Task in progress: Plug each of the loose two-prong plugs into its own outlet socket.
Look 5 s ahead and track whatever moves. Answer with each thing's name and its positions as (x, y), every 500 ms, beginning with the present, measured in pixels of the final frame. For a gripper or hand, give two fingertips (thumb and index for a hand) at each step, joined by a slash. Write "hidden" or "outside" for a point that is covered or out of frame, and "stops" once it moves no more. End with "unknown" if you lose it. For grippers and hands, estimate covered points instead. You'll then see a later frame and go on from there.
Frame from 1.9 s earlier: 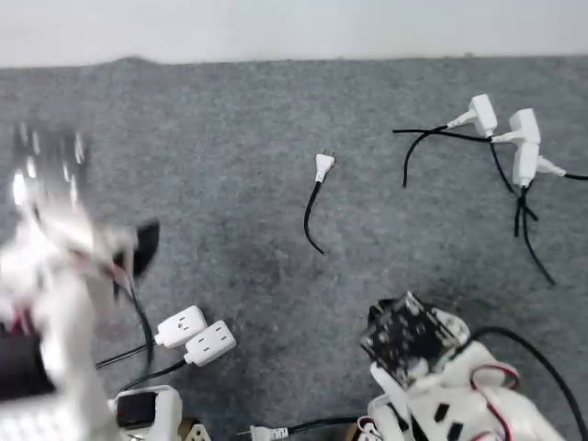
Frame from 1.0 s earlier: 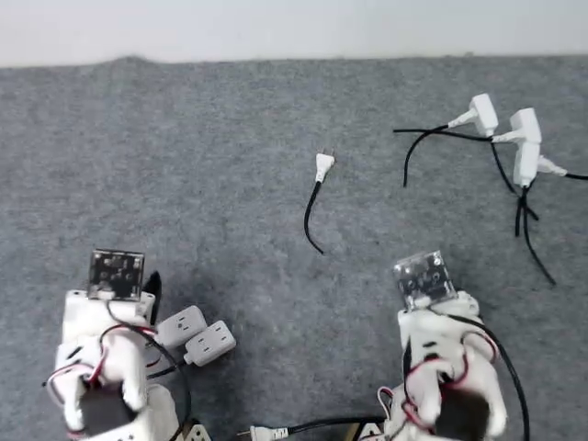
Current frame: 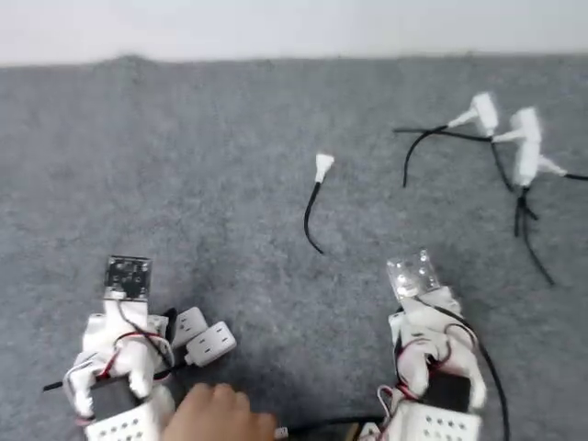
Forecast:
white two-prong plug with black cord: (289, 430) (266, 372) (243, 314) (255, 311) (265, 339) (262, 364) hidden (324, 152) (343, 128) (342, 135) (342, 135)
white socket with straight black cord: (160, 337) (160, 337) (160, 337) (164, 336) (167, 340) (169, 339) (169, 339) (169, 339) (169, 339) (177, 337) (226, 329)
white socket with curved black cord: (191, 356) hidden hidden hidden hidden hidden (293, 253) (317, 112) (380, 98) (386, 104) (386, 104)
left gripper: (122, 307)/(174, 309) (122, 307)/(174, 309) (122, 307)/(174, 309) (141, 303)/(192, 311) (144, 302)/(197, 310) (145, 302)/(198, 310) (146, 302)/(198, 310) (143, 303)/(194, 310) (130, 306)/(182, 311) stops
hand with black wristwatch: (273, 429)/(248, 411) (260, 371)/(243, 352) (247, 313)/(237, 294) (254, 312)/(244, 293) (266, 332)/(266, 307) (272, 349)/(267, 320) (312, 273)/(301, 239) (294, 170)/(266, 157) (139, 271)/(146, 246) (226, 315)/(187, 266) (258, 330)/(237, 309)

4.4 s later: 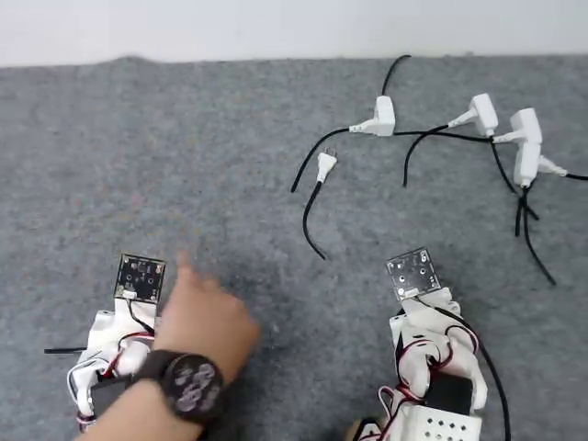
white socket with straight black cord: (171, 339) (204, 329) (270, 328) stops
left gripper: (130, 306)/(181, 311) (130, 306)/(181, 311) (130, 306)/(181, 311) (130, 306)/(181, 311) (130, 306)/(181, 311) (130, 306)/(181, 311) (131, 306)/(183, 311) (81, 277)/(142, 271) (42, 240)/(112, 226) (48, 167)/(127, 166) (114, 180)/(180, 177)
right gripper: (411, 310)/(421, 307) (411, 310)/(421, 307) (411, 310)/(421, 307) (411, 310)/(421, 307) (411, 310)/(421, 307) (411, 310)/(421, 307) (411, 310)/(421, 307) (413, 311)/(423, 308) (420, 312)/(430, 310) (447, 312)/(458, 312) (431, 300)/(445, 298)
hand with black wristwatch: (222, 312)/(183, 255) (241, 326)/(206, 310) (294, 338)/(300, 308) outside outside outside outside outside outside outside outside

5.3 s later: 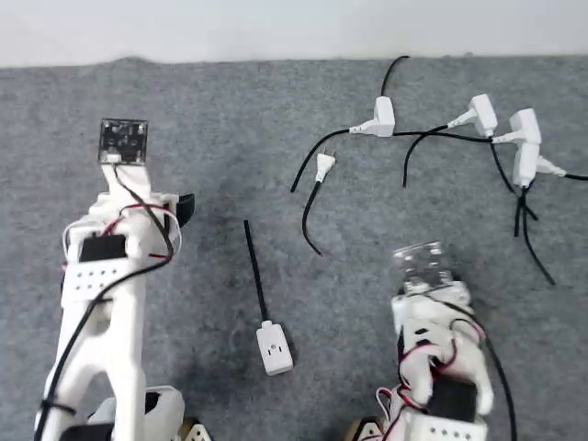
left gripper: (131, 194)/(193, 195) (131, 195)/(194, 193) (131, 195)/(194, 192) (129, 192)/(191, 189) (127, 189)/(188, 185) (140, 190)/(199, 193) (163, 201)/(219, 213) (208, 208)/(257, 229) (257, 209)/(300, 237) (270, 204)/(312, 232) (283, 199)/(324, 227)
right gripper: (415, 287)/(435, 283) (446, 168)/(481, 169) (397, 160)/(435, 161) (377, 165)/(414, 164) (364, 175)/(401, 171) (409, 189)/(445, 189) (442, 233)/(478, 237) (437, 277)/(476, 281) (429, 304)/(472, 305) (427, 305)/(473, 306) (424, 307)/(474, 307)

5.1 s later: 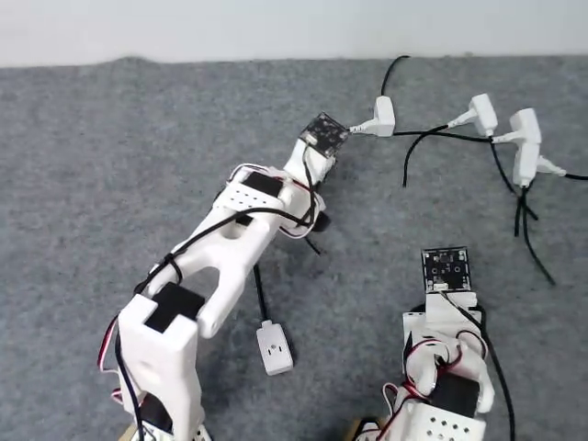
white two-prong plug with black cord: (316, 191) (316, 191) (312, 189) (311, 194) (323, 216) (334, 238) stops
left gripper: (286, 198)/(326, 226) (278, 205)/(314, 228) (285, 204)/(308, 220) (296, 207)/(303, 213) (309, 225)/(316, 231) (323, 243)/(329, 248) (325, 246)/(334, 254) (304, 223)/(334, 246) (193, 188)/(243, 205) (136, 232)/(190, 245) (95, 248)/(148, 251)

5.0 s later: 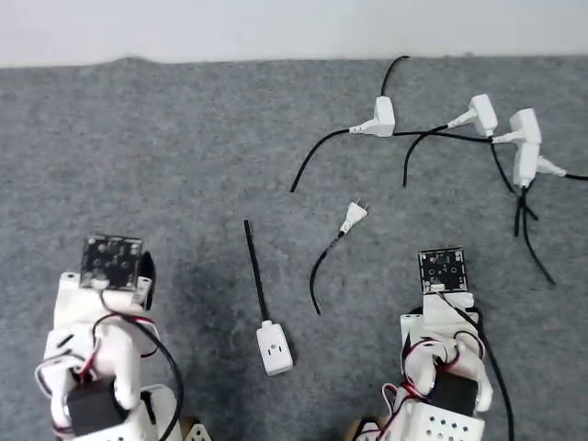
left gripper: (95, 248)/(148, 251) (47, 256)/(96, 241) (63, 253)/(110, 240) (64, 252)/(110, 240) (64, 252)/(111, 240) (65, 251)/(112, 239) (69, 249)/(115, 238) stops
right gripper: (421, 308)/(473, 307) (421, 308)/(473, 307) (402, 281)/(459, 268) (404, 237)/(452, 218) (387, 224)/(429, 204) (356, 235)/(400, 227) (350, 243)/(394, 243) (348, 245)/(392, 244) (354, 238)/(394, 225) (367, 234)/(395, 206) (375, 232)/(389, 192)

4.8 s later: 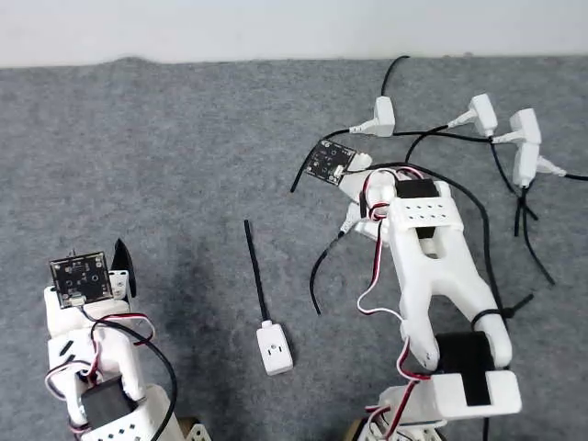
right gripper: (374, 233)/(394, 197) (378, 229)/(381, 185) (374, 221)/(359, 181) (367, 233)/(349, 199) (361, 245)/(338, 217) (358, 236)/(334, 207) (357, 233)/(334, 203) (355, 231)/(336, 202) (352, 230)/(340, 201) (350, 228)/(343, 201) (351, 226)/(345, 207)

